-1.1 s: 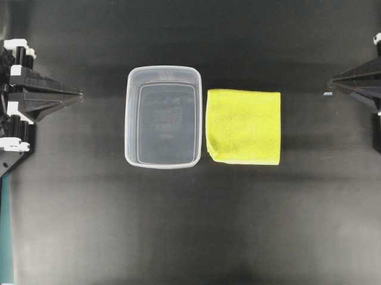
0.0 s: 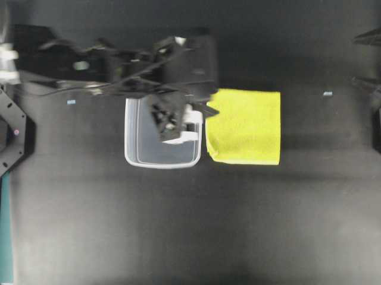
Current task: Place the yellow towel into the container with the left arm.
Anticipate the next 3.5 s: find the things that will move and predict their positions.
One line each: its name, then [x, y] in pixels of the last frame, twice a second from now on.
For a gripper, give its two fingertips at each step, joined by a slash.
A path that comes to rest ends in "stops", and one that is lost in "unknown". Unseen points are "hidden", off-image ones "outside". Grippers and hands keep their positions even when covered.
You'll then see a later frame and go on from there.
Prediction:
yellow towel: [243, 126] [243, 126] [240, 119] [237, 112] [217, 107] [173, 104] [165, 107] [167, 118]
left gripper: [219, 112]/[218, 81] [248, 132]/[250, 92] [246, 121]/[247, 95] [243, 110]/[244, 97] [222, 103]/[223, 98] [173, 102]/[173, 98] [164, 106]/[165, 96] [164, 121]/[167, 83]
right gripper: [354, 40]/[352, 81] [358, 39]/[358, 78] [361, 37]/[361, 77] [363, 35]/[365, 75] stops

